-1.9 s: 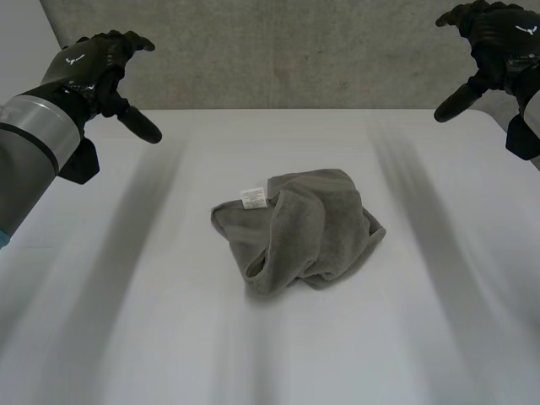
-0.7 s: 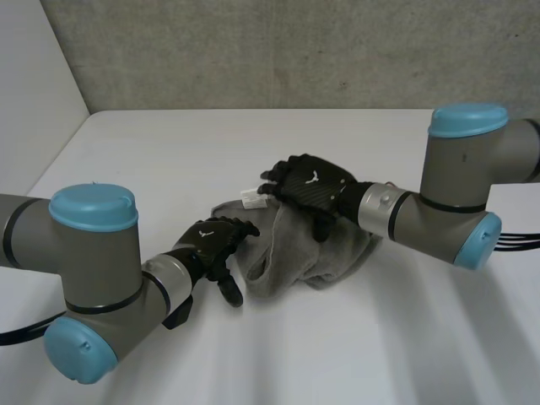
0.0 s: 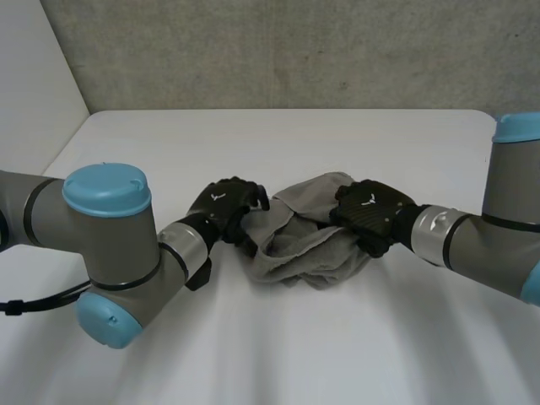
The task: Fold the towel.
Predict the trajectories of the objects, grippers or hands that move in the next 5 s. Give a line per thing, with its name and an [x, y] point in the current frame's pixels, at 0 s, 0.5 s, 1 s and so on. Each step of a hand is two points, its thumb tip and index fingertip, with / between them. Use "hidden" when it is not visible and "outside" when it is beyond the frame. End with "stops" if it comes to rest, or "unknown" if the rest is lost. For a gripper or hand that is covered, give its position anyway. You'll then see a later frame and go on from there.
gray towel: [302, 230] [307, 230] [306, 231] [290, 166] [264, 97] [260, 172] [256, 226] [256, 231] [256, 233] [255, 239] [261, 238]
left robot hand: [252, 251]/[267, 208] [274, 277]/[302, 235] [251, 239]/[270, 214] [237, 216]/[251, 202] outside outside [179, 263]/[192, 243] [171, 289]/[189, 255] [171, 288]/[188, 254] [167, 284]/[183, 244] [169, 297]/[190, 235]
right robot hand: [358, 241]/[332, 219] [381, 230]/[362, 205] [371, 225]/[351, 202] [368, 149]/[352, 124] [367, 72]/[348, 40] [357, 157]/[311, 120] [345, 222]/[278, 188] [274, 234]/[253, 222] [295, 225]/[284, 215] [390, 207]/[373, 195] [408, 226]/[397, 212]

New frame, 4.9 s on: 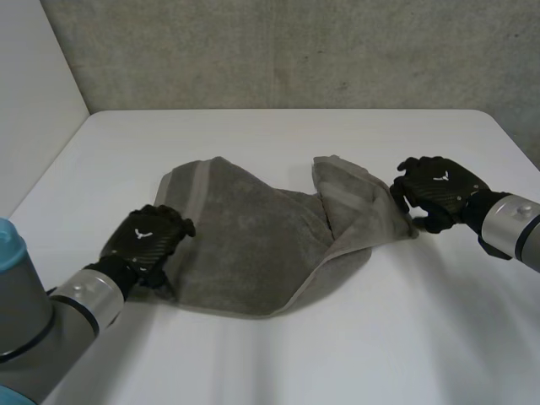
gray towel: [262, 238] [261, 237] [260, 233] [261, 219] [270, 213] [272, 211] [273, 209] [265, 211] [262, 207] [285, 221] [287, 224]
left robot hand: [171, 295]/[192, 233] [158, 303]/[180, 242] [149, 306]/[170, 252] [156, 288]/[170, 263] [155, 242]/[163, 226] [150, 219]/[156, 205] [138, 199]/[143, 186] [114, 181]/[121, 166] [113, 180]/[120, 167] [147, 208]/[154, 196] [154, 213]/[161, 201]
right robot hand: [415, 223]/[404, 210] [380, 239]/[369, 218] [356, 243]/[344, 217] [371, 204]/[358, 182] [384, 247]/[366, 192] [390, 241]/[376, 177] [401, 235]/[391, 183] [388, 236]/[381, 192] [393, 192]/[386, 165] [435, 226]/[409, 184] [428, 255]/[399, 190]

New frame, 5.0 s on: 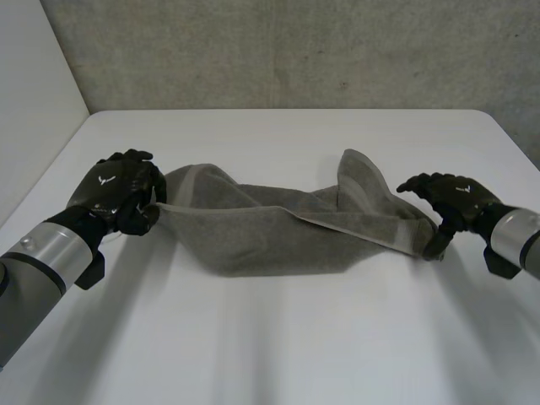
left robot hand: [154, 213]/[161, 201] [154, 214]/[161, 202] [153, 216]/[161, 204] [152, 216]/[160, 204] [151, 214]/[158, 203] [151, 215]/[158, 204] [150, 216]/[157, 204] [150, 216]/[157, 204] [150, 216]/[156, 204] [150, 218]/[157, 206] [154, 243]/[161, 231]
right robot hand: [428, 255]/[399, 190] [434, 259]/[404, 198] [440, 263]/[409, 205] [439, 253]/[410, 198] [427, 237]/[401, 182] [412, 267]/[387, 219] [409, 258]/[388, 222] [404, 248]/[388, 219] [407, 231]/[397, 213] [424, 230]/[413, 214] [435, 229]/[425, 215]

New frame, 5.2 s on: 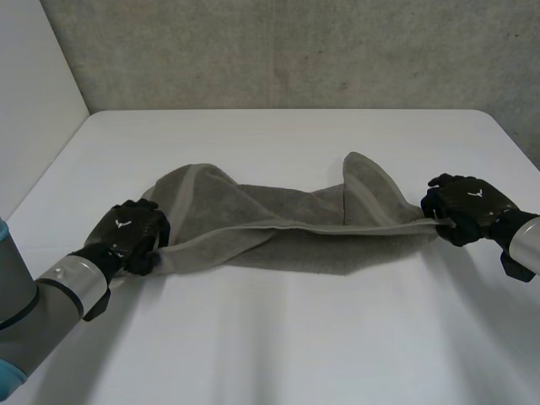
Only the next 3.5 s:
gray towel: [281, 224] [278, 224] [287, 224] [298, 210] [302, 204] [306, 237] [311, 246] [317, 238]
left robot hand: [156, 257]/[163, 245] [155, 269]/[165, 250] [149, 258]/[156, 246] [139, 212]/[147, 200] [134, 185]/[143, 171] [159, 234]/[169, 221] [172, 237]/[182, 225] [178, 209]/[187, 197]
right robot hand: [440, 230]/[429, 215] [439, 235]/[427, 221] [455, 227]/[445, 214] [489, 196]/[476, 180] [515, 182]/[500, 165] [502, 238]/[485, 224] [482, 241]/[465, 227] [457, 209]/[442, 194]

